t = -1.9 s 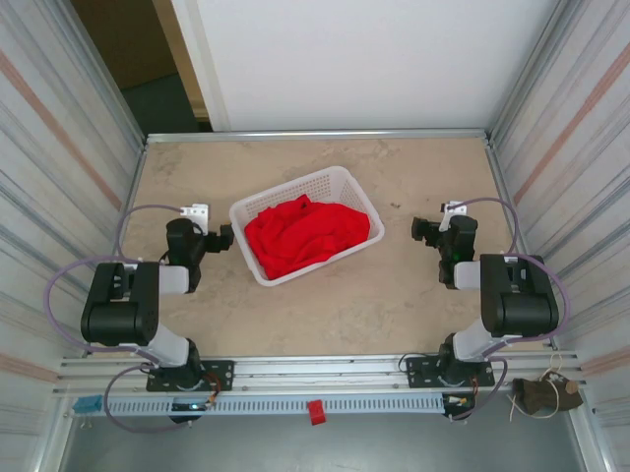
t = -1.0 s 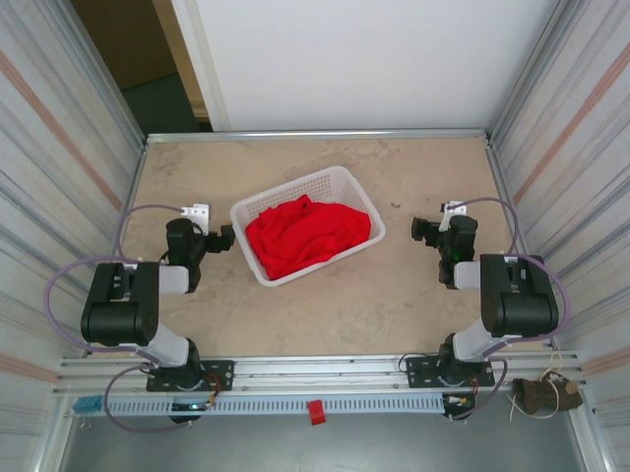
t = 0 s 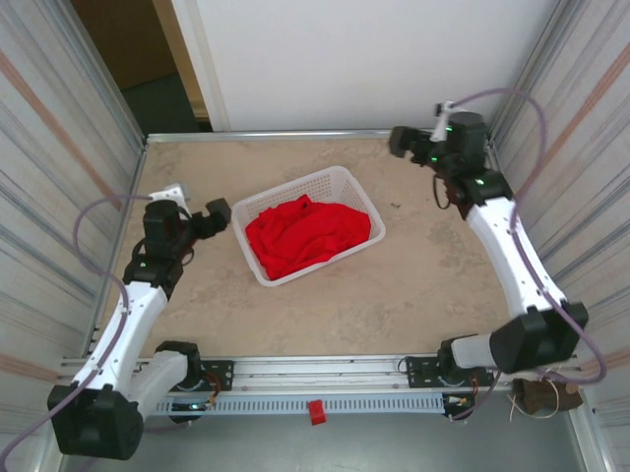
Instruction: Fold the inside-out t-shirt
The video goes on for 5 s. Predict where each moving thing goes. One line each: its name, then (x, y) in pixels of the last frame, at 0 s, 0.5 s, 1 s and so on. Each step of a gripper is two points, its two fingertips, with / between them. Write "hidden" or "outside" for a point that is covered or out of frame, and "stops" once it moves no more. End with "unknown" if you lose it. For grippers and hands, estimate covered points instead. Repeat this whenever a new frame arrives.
white plastic basket: (308, 225) (308, 225) (373, 206) (393, 204) (409, 202) (430, 197) (442, 195) (442, 195) (451, 200) stops
red t-shirt: (304, 233) (304, 233) (366, 215) (387, 209) (404, 205) (422, 201) (434, 199) (434, 199) (442, 202) stops
robot's left gripper: (192, 214)/(223, 204) (228, 238)/(258, 228) (294, 189)/(322, 185) (278, 174)/(306, 169) (225, 191)/(254, 180) (233, 198)/(261, 187) (319, 218)/(347, 217) (379, 210)/(404, 207) (387, 199)/(411, 193) (360, 187)/(384, 179) (283, 180)/(308, 171)
robot's right gripper: (399, 134)/(435, 141) (360, 199)/(393, 195) (436, 214)/(468, 227) (374, 204)/(409, 212) (288, 230)/(321, 229) (337, 160)/(367, 169) (458, 172)/(485, 195) (492, 213)/(513, 241) (450, 242)/(474, 268) (436, 209)/(464, 233) (359, 207)/(390, 217)

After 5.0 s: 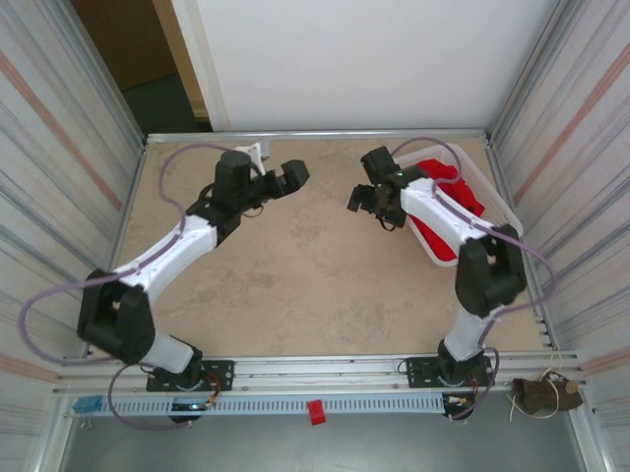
white plastic basket: (454, 204) (468, 195) (468, 195) (471, 194) (472, 193) (472, 176) (478, 169) (484, 161) stops
red t-shirt: (443, 206) (455, 196) (455, 196) (460, 195) (466, 197) (467, 182) (471, 173) (476, 164) (476, 160) stops
robot's left gripper: (284, 180)/(308, 171) (262, 203)/(287, 194) (261, 205)/(286, 196) (261, 211)/(286, 203) (260, 213)/(286, 205) (263, 214)/(288, 206) (264, 211)/(289, 202) stops
robot's right gripper: (359, 207)/(390, 217) (383, 163)/(411, 176) (382, 162)/(413, 176) (401, 207)/(431, 212) (421, 201)/(425, 201) (417, 181)/(439, 178) (404, 215)/(434, 229) (439, 209)/(464, 232) (452, 191)/(475, 214) (462, 146)/(487, 165) (459, 163)/(459, 163)

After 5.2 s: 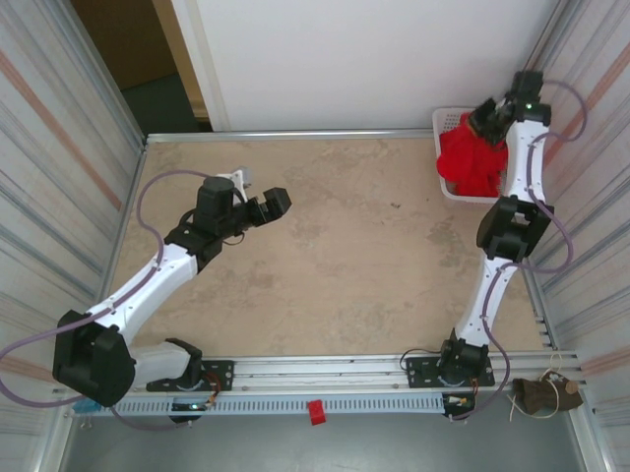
red t-shirt: (474, 155) (379, 104) (319, 233) (319, 233) (318, 233) (312, 227) (302, 214) (291, 200) (297, 170) (303, 138) (298, 112)
robot's left gripper: (263, 207)/(289, 198) (242, 194)/(268, 186) (231, 206)/(258, 197) (252, 242)/(277, 236) (267, 239)/(280, 237) (268, 127)/(269, 127) (262, 122)/(263, 122) (243, 115)/(243, 115) (163, 76)/(163, 76) (159, 73)/(159, 73) (171, 43)/(171, 43)
robot's right gripper: (468, 124)/(468, 124) (410, 48)/(410, 48) (358, 203)/(380, 213) (365, 232)/(390, 237) (373, 240)/(397, 248) (366, 225)/(391, 233) (330, 249)/(355, 247) (329, 264)/(336, 263) (405, 125)/(405, 125) (426, 113)/(426, 113) (411, 62)/(411, 62)

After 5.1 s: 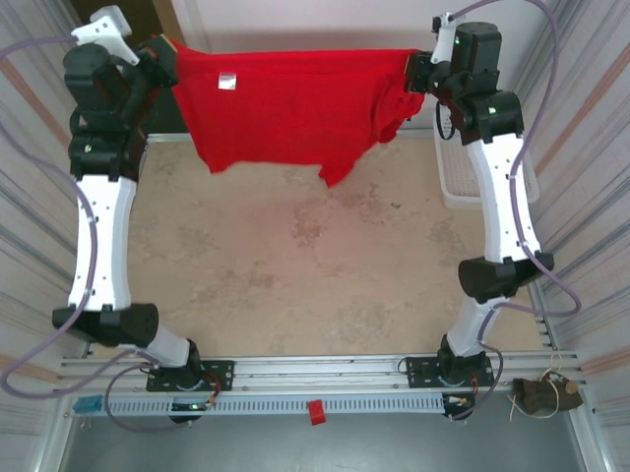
red t-shirt: (297, 106) (305, 160) (312, 214) (314, 225) (306, 223) (300, 225) (300, 231) (300, 235) (307, 235) (313, 234) (315, 234)
robot's left gripper: (164, 40)/(164, 40) (243, 229)/(243, 229) (231, 223)/(260, 223) (283, 178)/(308, 178) (246, 215)/(269, 207) (248, 274)/(270, 258) (252, 218)/(279, 207) (235, 261)/(260, 249) (255, 291)/(281, 281) (261, 244)/(292, 242) (260, 257)/(290, 256)
robot's right gripper: (415, 60)/(415, 60) (400, 233)/(401, 233) (406, 232)/(428, 241) (386, 228)/(399, 238) (377, 212)/(389, 224) (366, 169)/(378, 179) (371, 181)/(388, 191) (338, 266)/(356, 271) (380, 243)/(396, 252) (370, 270)/(389, 281) (367, 294)/(381, 303)

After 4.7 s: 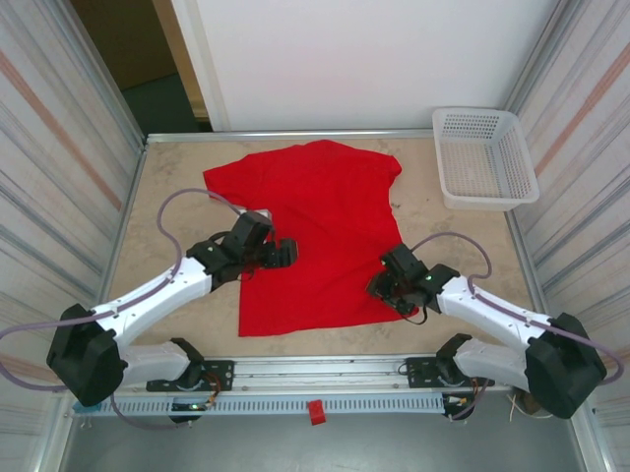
robot's left gripper: (260, 252)/(291, 250) (260, 261)/(290, 260) (262, 262)/(292, 261) (264, 259)/(294, 261) (309, 268)/(332, 290) (327, 270)/(348, 296) (344, 232)/(344, 233) (338, 248)/(338, 248) (341, 255)/(341, 255) (339, 250)/(339, 250) (335, 239)/(335, 239)
robot's right gripper: (372, 290)/(388, 300) (366, 293)/(377, 300) (365, 288)/(376, 295) (367, 288)/(367, 288) (363, 266)/(363, 266) (366, 264)/(366, 264) (360, 275)/(364, 277) (340, 287)/(340, 287) (350, 263)/(350, 263) (336, 270)/(336, 270) (340, 244)/(340, 244)

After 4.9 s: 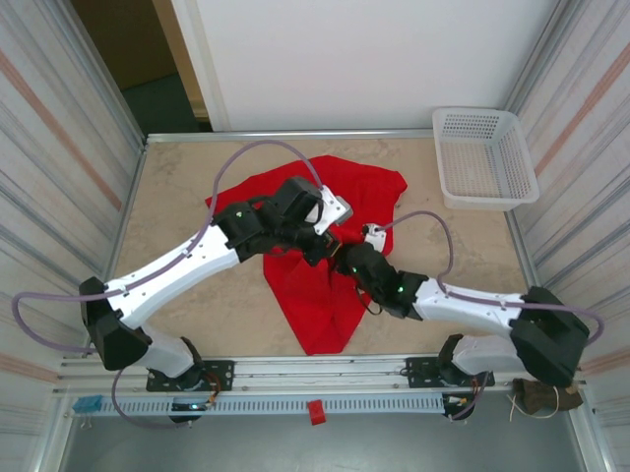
red t-shirt: (315, 240) (316, 237) (319, 226) (319, 221) (325, 223) (333, 226) (335, 227) (336, 228) (341, 229) (348, 228) (363, 227)
robot's left gripper: (336, 244)/(337, 245) (344, 207)/(344, 207) (361, 209)/(362, 209) (346, 222)/(346, 222) (401, 238)/(401, 238) (412, 236)/(412, 236) (411, 223)/(412, 223) (412, 223)/(412, 224) (408, 219)/(409, 219) (415, 197)/(415, 197) (460, 193)/(460, 193)
robot's right gripper: (340, 247)/(340, 247) (317, 255)/(317, 255) (309, 245)/(309, 245) (323, 240)/(323, 240) (317, 228)/(317, 228) (314, 216)/(324, 222) (310, 192)/(320, 199) (314, 203)/(326, 213) (328, 205)/(335, 215) (336, 197)/(340, 205) (326, 179)/(330, 188)

